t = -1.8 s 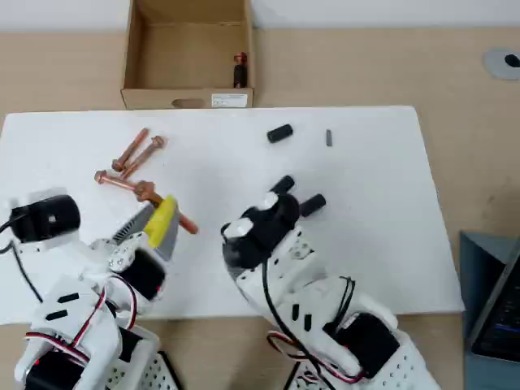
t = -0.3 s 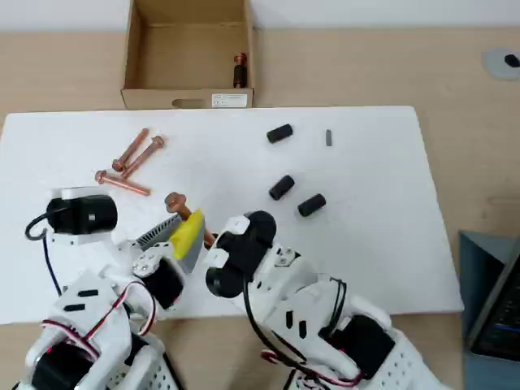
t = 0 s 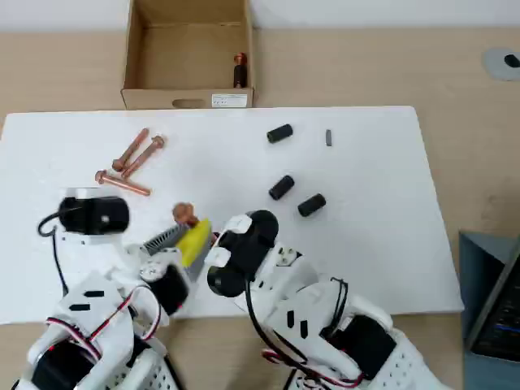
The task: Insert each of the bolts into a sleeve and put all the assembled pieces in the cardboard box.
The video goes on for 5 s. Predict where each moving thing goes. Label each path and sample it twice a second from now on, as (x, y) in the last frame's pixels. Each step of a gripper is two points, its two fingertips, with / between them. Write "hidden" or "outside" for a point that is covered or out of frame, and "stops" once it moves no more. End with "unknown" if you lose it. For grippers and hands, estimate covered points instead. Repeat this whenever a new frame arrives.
copper bolt: (199, 227) (215, 242) (222, 249) (253, 221) (292, 210) hidden hidden hidden hidden hidden hidden
left gripper: (193, 220)/(207, 219) (206, 234)/(219, 236) (167, 223)/(202, 220) (98, 214)/(106, 215) (110, 242)/(118, 242) (113, 250)/(120, 250) stops
right gripper: (216, 253)/(230, 241) (218, 253)/(232, 241) (217, 254)/(231, 241) (246, 228)/(262, 218) (284, 214)/(301, 207) (271, 165)/(289, 158) (232, 94)/(248, 86) (214, 83)/(227, 73) (212, 82)/(225, 72) (210, 82)/(228, 69) (215, 79)/(235, 65)

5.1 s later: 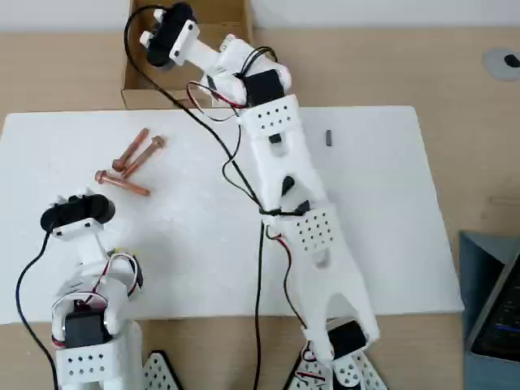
black sleeve: (312, 205) (312, 205) (312, 205) (312, 205) (312, 205) (312, 205) (312, 205) (312, 205) (312, 199) (316, 160) hidden
left gripper: (113, 250)/(120, 250) (113, 250)/(120, 250) (113, 250)/(120, 250) (113, 250)/(120, 250) (113, 250)/(120, 250) (113, 250)/(120, 250) (113, 250)/(120, 250) (113, 250)/(120, 250) (113, 250)/(120, 250) (113, 250)/(120, 250) (110, 240)/(118, 240)
right gripper: (216, 78)/(236, 64) (233, 97)/(253, 85) (257, 124)/(280, 113) (281, 151)/(306, 142) (305, 178)/(332, 171) (303, 196)/(330, 188) (303, 204)/(327, 195) (305, 205)/(323, 198) (305, 199)/(321, 194) (308, 159)/(325, 157) (339, 151)/(357, 153)

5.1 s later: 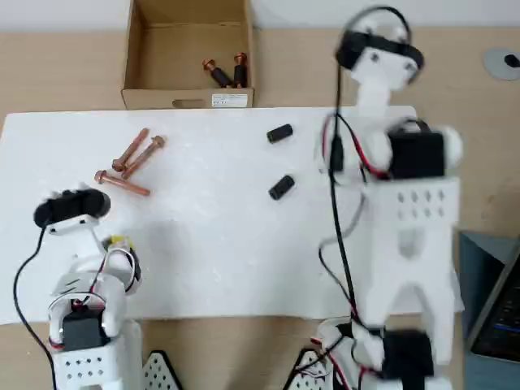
copper bolt: (143, 158) (143, 158) (143, 158) (143, 158) (143, 158) (143, 158) (143, 158) hidden hidden hidden (167, 119)
left gripper: (110, 238)/(117, 237) (99, 212)/(106, 212) (101, 173)/(111, 174) (114, 165)/(130, 173) (124, 148)/(142, 155) (135, 150)/(155, 160) (141, 147)/(159, 154) (139, 144)/(154, 150) (140, 148)/(152, 154) (149, 139)/(159, 144) (161, 113)/(172, 117)
right gripper: (346, 151)/(365, 154) (370, 210)/(390, 215) (380, 219)/(399, 226) (386, 228)/(405, 236) (381, 236)/(401, 244) (380, 239)/(400, 246) (380, 239)/(400, 246) (382, 235)/(401, 243) (381, 235)/(400, 243) (378, 232)/(397, 238) (371, 223)/(391, 227)

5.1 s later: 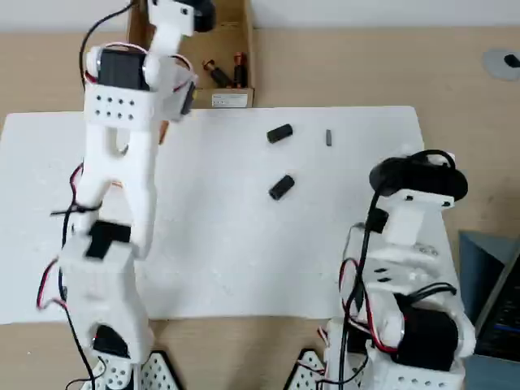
copper bolt: (167, 119) (162, 203) (153, 197) (173, 206) (194, 214) (204, 218) (207, 217) (210, 217) (214, 224) (218, 237) (221, 247)
left gripper: (163, 108)/(175, 111) (160, 193)/(172, 195) (144, 182)/(158, 181) (164, 191)/(178, 190) (184, 200)/(198, 199) (194, 204)/(208, 203) (198, 203)/(212, 203) (202, 203)/(216, 202) (205, 210)/(219, 211) (209, 223)/(223, 225) (212, 233)/(228, 236)
right gripper: (370, 221)/(390, 225) (357, 205)/(378, 205) (313, 218)/(331, 212) (278, 237)/(295, 228) (244, 256)/(259, 245) (230, 263)/(245, 251) stops

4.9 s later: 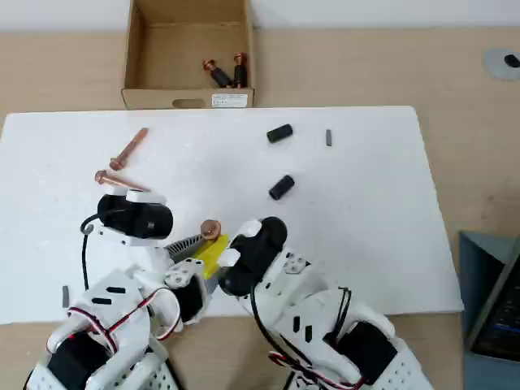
copper bolt: (221, 247) hidden (236, 255) (253, 241) hidden hidden hidden hidden hidden hidden hidden
left gripper: (212, 233)/(227, 236) (212, 231)/(232, 237) (183, 217)/(205, 220) (132, 215)/(142, 216) (117, 225)/(125, 225) (115, 229)/(122, 229) stops
right gripper: (227, 263)/(242, 251) (228, 262)/(243, 250) (229, 262)/(244, 249) (245, 248)/(261, 236) (249, 221)/(264, 210) (240, 153)/(255, 143) (221, 91)/(235, 81) (206, 77)/(220, 65) (201, 80)/(216, 64) (198, 80)/(214, 61) (211, 79)/(230, 61)

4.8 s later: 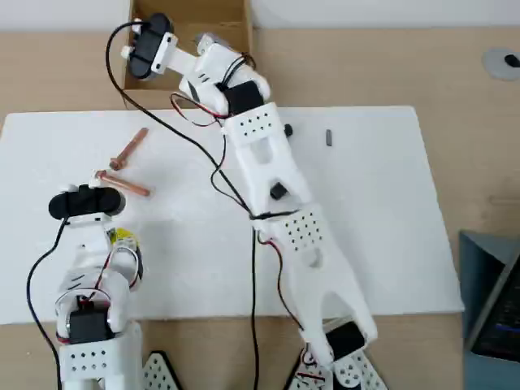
black sleeve: (282, 187) (282, 187) (282, 187) (282, 187) (282, 187) (282, 187) (282, 187) (283, 187) (284, 188) (280, 164) hidden
right gripper: (201, 73)/(219, 53) (227, 89)/(248, 72) (258, 101)/(281, 88) (284, 140)/(311, 131) (286, 164)/(315, 156) (270, 182)/(298, 170) (266, 190)/(293, 177) (270, 192)/(292, 180) (275, 190)/(292, 182) (272, 165)/(288, 159) (287, 143)/(305, 141)

